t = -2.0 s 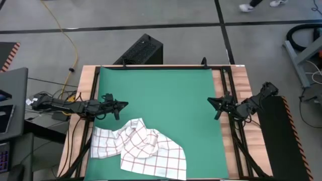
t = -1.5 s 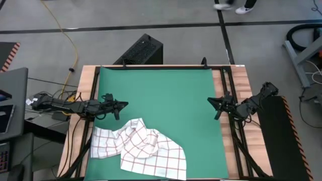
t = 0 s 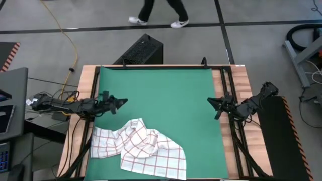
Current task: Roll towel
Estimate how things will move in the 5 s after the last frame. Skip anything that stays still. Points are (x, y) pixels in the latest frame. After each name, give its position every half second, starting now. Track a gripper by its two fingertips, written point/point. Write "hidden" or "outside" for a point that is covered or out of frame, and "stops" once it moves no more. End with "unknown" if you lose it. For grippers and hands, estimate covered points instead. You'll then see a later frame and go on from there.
white towel with red checks: (141, 149) (141, 149) (141, 149) (141, 149) (141, 149) (141, 149) (143, 147) (153, 132) (166, 114) (153, 117) (152, 118)
robot's left gripper: (128, 99)/(128, 99) (124, 99)/(124, 99) (122, 116)/(123, 117) (127, 121)/(128, 126) (127, 121)/(128, 125) (130, 122)/(130, 126) (134, 123)/(134, 123) (151, 94)/(151, 94) (141, 89)/(141, 89) (132, 103)/(132, 103) (134, 105)/(134, 105)
robot's right gripper: (207, 99)/(207, 98) (208, 98)/(208, 96) (198, 110)/(199, 104) (192, 116)/(193, 109) (190, 117)/(192, 110) (190, 115)/(192, 109) (190, 114)/(192, 108) (189, 107)/(191, 101) (187, 100)/(191, 94) (183, 116)/(187, 113) (167, 123)/(167, 115)

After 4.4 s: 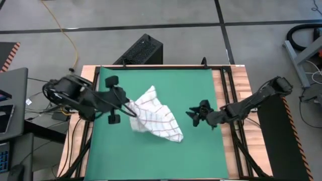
white towel with red checks: (153, 117) (153, 118) (152, 120) (152, 120) (152, 120) (152, 112) (162, 90) (179, 74) (186, 77) (186, 77) (188, 79)
robot's left gripper: (130, 100)/(130, 100) (134, 105)/(134, 105) (134, 109)/(134, 109) (134, 108)/(134, 108) (134, 107)/(134, 107) (134, 105)/(134, 105) (127, 83)/(127, 83) (105, 53)/(105, 53) (144, 82)/(144, 82) (169, 102)/(171, 105) (176, 99)/(176, 103)
robot's right gripper: (185, 113)/(189, 109) (169, 124)/(170, 116) (164, 115)/(165, 108) (164, 115)/(166, 109) (163, 114)/(164, 110) (158, 110)/(158, 109) (181, 60)/(181, 60) (198, 53)/(198, 53) (191, 58)/(191, 58) (193, 58)/(193, 58) (195, 59)/(195, 59)

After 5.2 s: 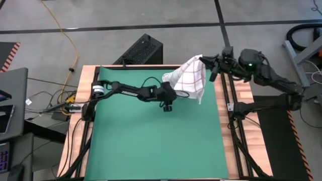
white towel with red checks: (188, 79) (193, 80) (192, 80) (192, 79) (192, 79) (192, 80) (194, 78) stops
robot's left gripper: (175, 94)/(176, 99) (178, 94)/(178, 98) (179, 98)/(179, 102) (180, 95)/(180, 99) (181, 95)/(181, 99) (180, 93)/(180, 93) (171, 87)/(171, 87) (147, 70)/(147, 70) (169, 96)/(169, 96) (173, 97)/(175, 95) (170, 91)/(173, 88)
robot's right gripper: (200, 58)/(200, 58) (202, 58)/(202, 58) (202, 57)/(202, 57) (202, 56)/(202, 56) (202, 56)/(202, 56) (201, 57)/(201, 57) (210, 54)/(210, 54) (210, 55)/(210, 55) (207, 55)/(207, 55) (204, 57)/(204, 57) (204, 56)/(204, 56)

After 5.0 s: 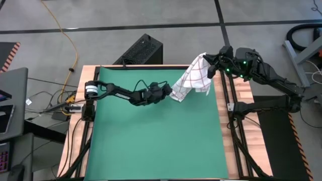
white towel with red checks: (194, 76) (194, 76) (194, 76) (194, 77) (194, 79) (188, 78) (176, 74) (165, 70) (161, 68) stops
robot's left gripper: (170, 91)/(173, 88) (172, 93)/(175, 91) (177, 93)/(179, 90) (174, 90)/(176, 88) (180, 90)/(180, 90) (146, 79)/(146, 79) (119, 57)/(119, 57) (117, 46)/(117, 46) (129, 50)/(129, 50) (130, 56)/(130, 56) (125, 49)/(125, 49)
robot's right gripper: (204, 56)/(204, 56) (204, 56)/(204, 55) (203, 56)/(204, 55) (203, 56)/(204, 56) (205, 57)/(205, 57) (210, 57)/(210, 57) (200, 59)/(200, 58) (193, 60)/(193, 60) (187, 64)/(187, 64) (188, 67)/(188, 67) (194, 49)/(195, 49)

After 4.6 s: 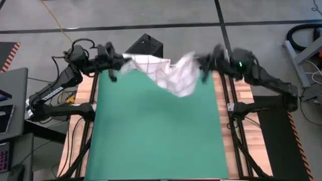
white towel with red checks: (166, 72) (162, 69) (162, 73) (162, 72) (164, 66) (160, 74) (155, 65) (150, 59) (151, 60) (158, 57) (160, 84)
robot's left gripper: (130, 55)/(130, 55) (130, 55)/(130, 55) (132, 64)/(132, 64) (129, 56)/(129, 56) (129, 67)/(129, 67) (126, 54)/(126, 54) (118, 38)/(118, 38) (103, 24)/(103, 24) (111, 29)/(111, 29) (116, 33)/(116, 33) (129, 78)/(129, 78)
robot's right gripper: (193, 52)/(193, 52) (191, 54)/(191, 54) (188, 59)/(188, 59) (189, 53)/(189, 52) (189, 53)/(189, 53) (190, 51)/(190, 51) (188, 58)/(188, 58) (189, 52)/(189, 51) (188, 56)/(188, 56) (194, 41)/(194, 40) (196, 59)/(196, 59)

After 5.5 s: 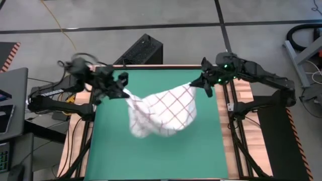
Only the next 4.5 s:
white towel with red checks: (163, 110) (161, 102) (161, 96) (163, 98) (164, 99) (164, 100) (165, 101) (165, 93) (163, 72) (161, 63)
robot's left gripper: (129, 95)/(129, 95) (123, 94)/(123, 94) (130, 100)/(130, 100) (131, 92)/(131, 92) (134, 94)/(134, 94) (133, 95)/(133, 95) (133, 95)/(133, 95) (133, 94)/(133, 94) (128, 70)/(128, 70) (124, 64)/(124, 64)
robot's right gripper: (190, 86)/(190, 86) (194, 89)/(194, 89) (189, 85)/(191, 83) (191, 80)/(193, 78) (177, 87)/(182, 82) (174, 90)/(179, 86) (174, 90)/(177, 87) (173, 78)/(173, 78) (195, 37)/(195, 36) (203, 33)/(203, 33)

